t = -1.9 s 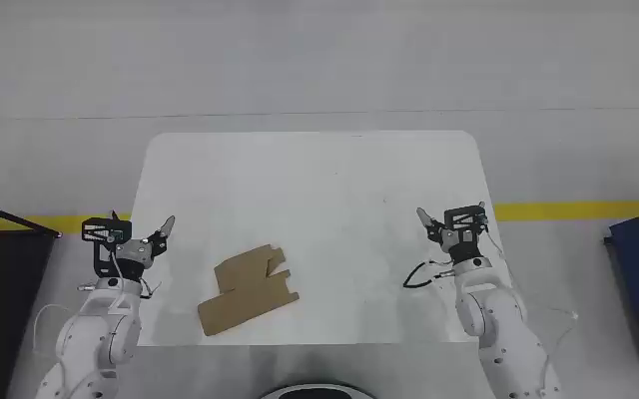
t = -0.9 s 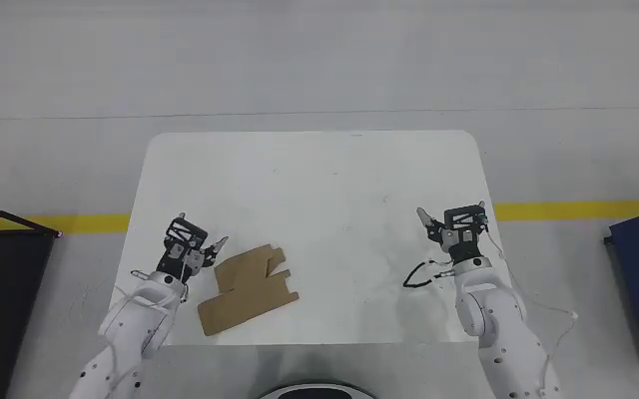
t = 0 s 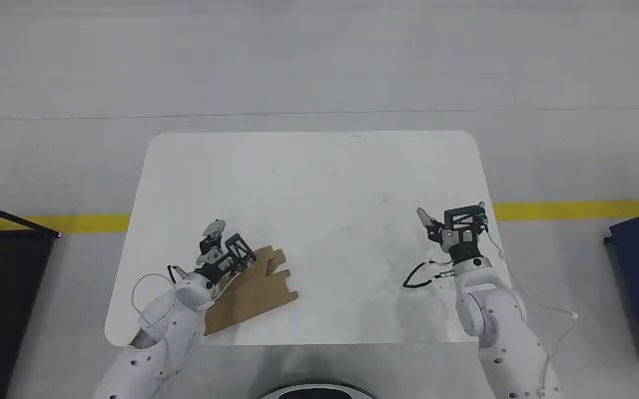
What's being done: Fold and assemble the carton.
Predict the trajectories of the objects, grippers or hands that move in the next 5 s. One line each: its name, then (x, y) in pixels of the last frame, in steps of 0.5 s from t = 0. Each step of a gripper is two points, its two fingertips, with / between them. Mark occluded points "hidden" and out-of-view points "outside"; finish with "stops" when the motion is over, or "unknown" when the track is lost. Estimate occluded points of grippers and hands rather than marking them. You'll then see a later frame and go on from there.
brown cardboard carton: (249, 290) (258, 309) (259, 311) (260, 311) (260, 311) (260, 311) (260, 311) (260, 311) (256, 308) (248, 299) (241, 290)
left gripper: (222, 220)/(243, 265) (229, 232)/(249, 277) (198, 227)/(236, 264) (182, 244)/(224, 280) (188, 298)/(223, 340) (175, 314)/(215, 348) (201, 350)/(217, 381) (218, 350)/(223, 367) (220, 338)/(223, 346) (210, 325)/(213, 332) (201, 314)/(204, 320)

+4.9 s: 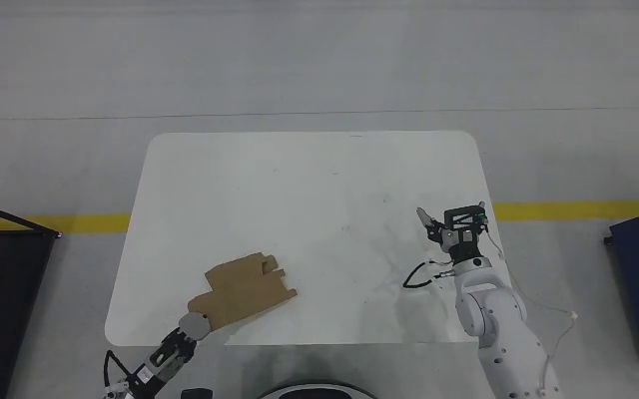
brown cardboard carton: (242, 291) (240, 287) (238, 283) (243, 268) (248, 252) (249, 248) (250, 246) (251, 244) (253, 253) (271, 250) (268, 255)
left gripper: (202, 315)/(205, 321) (201, 308)/(204, 313) (200, 300)/(203, 305) (193, 272)/(195, 278) (186, 243)/(187, 250) (189, 229)/(190, 235) (195, 219)/(196, 224) (201, 209)/(202, 213) (216, 203)/(217, 207) (226, 209)/(227, 213) (222, 213)/(224, 217)
right gripper: (418, 208)/(482, 202) (418, 208)/(482, 202) (418, 208)/(482, 202) (377, 228)/(431, 200) (335, 247)/(379, 197) (322, 263)/(357, 204) (317, 278)/(343, 213) (312, 293)/(329, 223) (298, 295)/(316, 223) (289, 291)/(301, 231) (290, 265)/(293, 253)

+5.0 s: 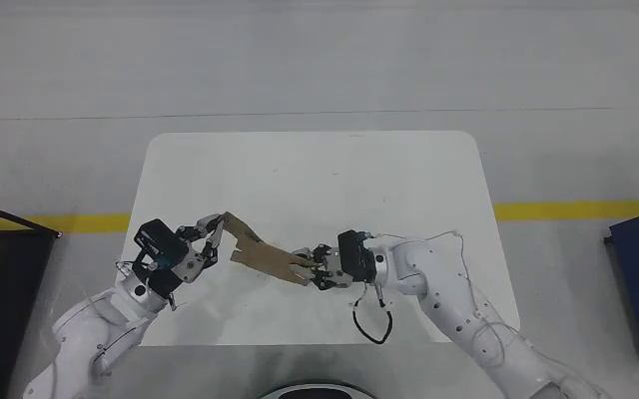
brown cardboard carton: (268, 255) (268, 243) (266, 248) (263, 252) (266, 256) (263, 254) (259, 257) (254, 254) (243, 236) (237, 226) (236, 223)
left gripper: (222, 213)/(224, 217) (184, 212)/(222, 249) (201, 227)/(230, 259) (219, 241)/(238, 268) (240, 256)/(249, 273) (234, 253)/(240, 263) (224, 242)/(230, 251) (218, 231)/(224, 239) (201, 217)/(207, 222) (195, 208)/(199, 214) (193, 206)/(197, 212)
right gripper: (290, 265)/(293, 253) (297, 246)/(300, 241) (294, 250)/(298, 244) (292, 253)/(296, 246) (290, 256)/(294, 249) (295, 256)/(295, 236) (308, 261)/(300, 229) (317, 256)/(311, 224) (311, 255)/(315, 228) (296, 252)/(304, 232) (285, 256)/(293, 238)

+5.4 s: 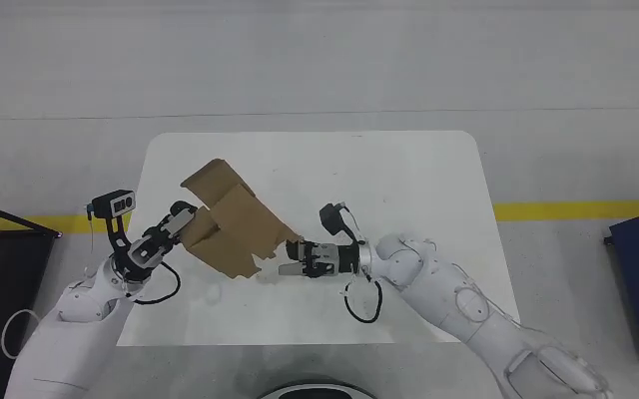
brown cardboard carton: (235, 222) (241, 224) (244, 227) (249, 234) (253, 237) (255, 235) (256, 239) stops
left gripper: (190, 205)/(194, 211) (196, 205)/(200, 211) (201, 209)/(206, 216) (212, 216)/(217, 222) (204, 217)/(209, 224) (183, 213)/(188, 224) (226, 244)/(233, 287) (229, 236)/(239, 279) (232, 235)/(233, 275) (233, 241)/(232, 280) (228, 247)/(231, 293)
right gripper: (279, 269)/(287, 248) (266, 264)/(280, 249) (267, 253)/(277, 238) (271, 249)/(278, 221) (274, 246)/(279, 219) (274, 239)/(279, 230) (274, 241)/(279, 232) (274, 248)/(279, 239) (277, 253)/(281, 244) (275, 259)/(279, 249) (272, 260)/(277, 250)

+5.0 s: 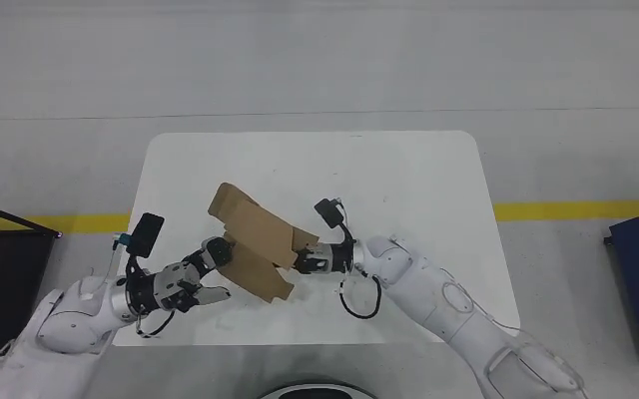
brown cardboard carton: (259, 243) (255, 251) (255, 259) (252, 264) (252, 268) (250, 265) (231, 248) (217, 233) (232, 249) (248, 261) (253, 254)
left gripper: (228, 247)/(231, 293) (225, 250)/(231, 297) (231, 252)/(236, 304) (234, 258)/(237, 292) (236, 266)/(244, 290) (232, 266)/(244, 288) (213, 252)/(227, 263) (199, 232)/(215, 239) (204, 238)/(219, 245) (215, 248)/(229, 256) (220, 242)/(234, 248)
right gripper: (272, 260)/(277, 250) (274, 265)/(279, 255) (275, 273)/(279, 263) (276, 277)/(279, 267) (277, 276)/(280, 266) (275, 276)/(278, 265) (283, 271)/(281, 255) (305, 256)/(296, 232) (318, 240)/(311, 217) (307, 247)/(293, 221) (297, 254)/(279, 231)

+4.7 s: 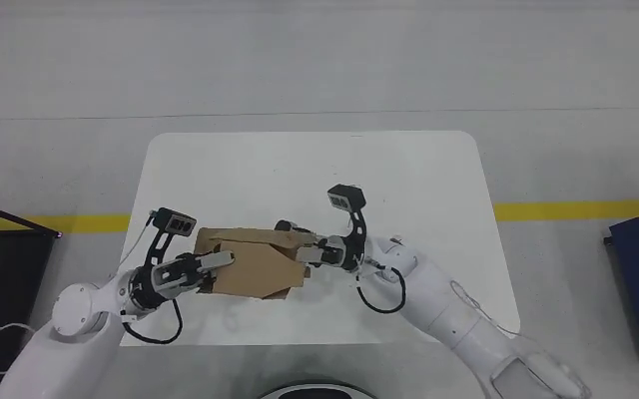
brown cardboard carton: (255, 261) (253, 250) (251, 238) (252, 250) (253, 262) (255, 274) (249, 260) (243, 246) (228, 226) (213, 212) (219, 221)
left gripper: (222, 249)/(235, 256) (220, 238)/(233, 243) (218, 226)/(232, 229) (220, 238)/(235, 242) (223, 249)/(238, 255) (226, 260)/(241, 268) (217, 243)/(231, 250) (209, 227)/(221, 231) (194, 206)/(205, 206) (184, 192)/(193, 188) (194, 197)/(205, 194)
right gripper: (297, 254)/(278, 226) (297, 253)/(280, 234) (297, 252)/(283, 241) (303, 241)/(279, 237) (309, 230)/(275, 233) (315, 219)/(271, 228) (321, 221)/(277, 227) (328, 223)/(284, 226) (322, 221)/(287, 227) (300, 220)/(283, 233) (284, 228)/(273, 242)

